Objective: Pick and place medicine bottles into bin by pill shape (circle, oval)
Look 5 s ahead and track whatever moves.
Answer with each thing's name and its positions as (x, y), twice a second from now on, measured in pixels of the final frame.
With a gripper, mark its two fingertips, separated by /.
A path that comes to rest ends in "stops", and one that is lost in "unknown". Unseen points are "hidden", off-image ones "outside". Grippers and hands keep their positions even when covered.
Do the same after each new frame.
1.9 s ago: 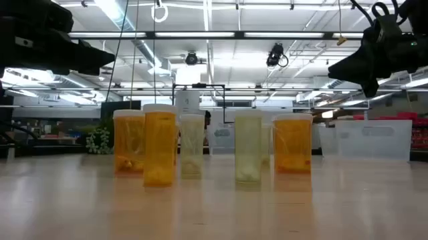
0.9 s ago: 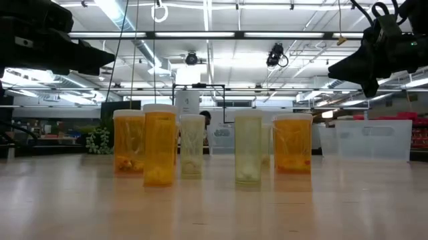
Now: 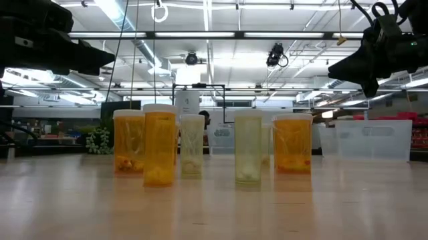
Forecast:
right gripper: (329, 69)/(329, 75) (329, 69)/(329, 75) (329, 69)/(329, 75) (329, 69)/(329, 75) (327, 63)/(327, 69) (338, 47)/(334, 57) (326, 80)/(324, 87) (322, 88)/(320, 95) (310, 100)/(308, 104) (299, 109)/(299, 110) (296, 114)/(296, 113)

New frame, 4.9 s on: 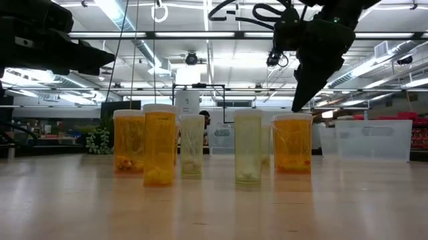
small amber pill bottle: hidden hidden hidden hidden hidden (298, 139) (303, 115) (314, 106) (324, 106) (329, 108) (344, 129)
right gripper: (294, 111)/(296, 111) (304, 125)/(299, 125) (310, 137)/(301, 136) (301, 134)/(296, 133) (292, 131)/(290, 131) (293, 129)/(293, 130) (301, 105)/(302, 106) (312, 98)/(313, 99) (321, 99)/(324, 100) (323, 102)/(329, 103) (338, 125)/(346, 125)

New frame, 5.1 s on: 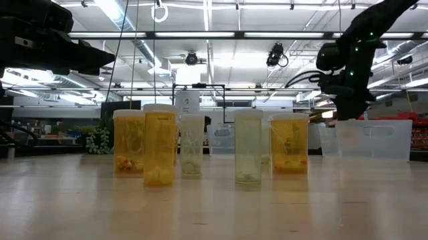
right gripper: (342, 130)/(350, 130) (341, 132)/(352, 132) (332, 133)/(347, 133) (332, 133)/(347, 133) (325, 125)/(333, 124) (318, 117)/(318, 115) (310, 111)/(306, 107) (303, 112)/(300, 109) (320, 123)/(310, 124) (315, 139)/(301, 140) (293, 145)/(284, 143)

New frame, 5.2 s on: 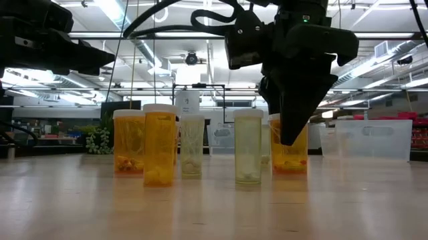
wide amber pill bottle: (290, 143) (290, 141) (302, 123) (313, 97) (331, 99) (350, 110) (360, 128) (358, 133) (358, 140) stops
right gripper: (286, 145)/(280, 142) (288, 141)/(281, 139) (300, 124)/(294, 122) (309, 98)/(310, 99) (325, 101)/(330, 102) (343, 112)/(350, 111) (353, 128)/(360, 127) (351, 132)/(361, 131) (350, 139)/(362, 137) (349, 139)/(362, 138) (346, 139)/(365, 137)

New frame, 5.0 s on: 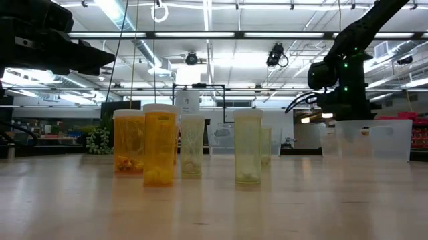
right gripper: (346, 139)/(365, 137) (343, 132)/(360, 130) (341, 124)/(354, 123) (331, 114)/(336, 114) (317, 104)/(310, 103) (296, 112)/(291, 111) (284, 115)/(278, 115) (284, 125)/(274, 123) (272, 136)/(264, 135) (262, 138)/(258, 138) (263, 140)/(260, 139)

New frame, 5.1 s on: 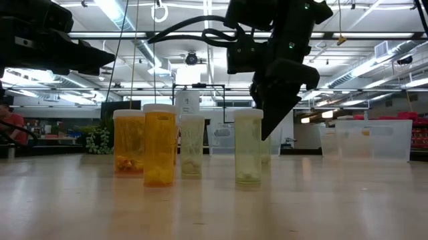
pale yellow pill bottle: (262, 145) (270, 138) (270, 113) (265, 116) hidden hidden hidden hidden hidden hidden hidden
right gripper: (263, 140)/(260, 139) (266, 135)/(267, 134) (267, 111)/(269, 111) (262, 116)/(264, 114) (251, 123)/(254, 122) (242, 135)/(246, 134) (242, 127)/(247, 127) (242, 120)/(248, 120) (237, 114)/(243, 113) (226, 108)/(227, 106) (217, 104)/(215, 101)

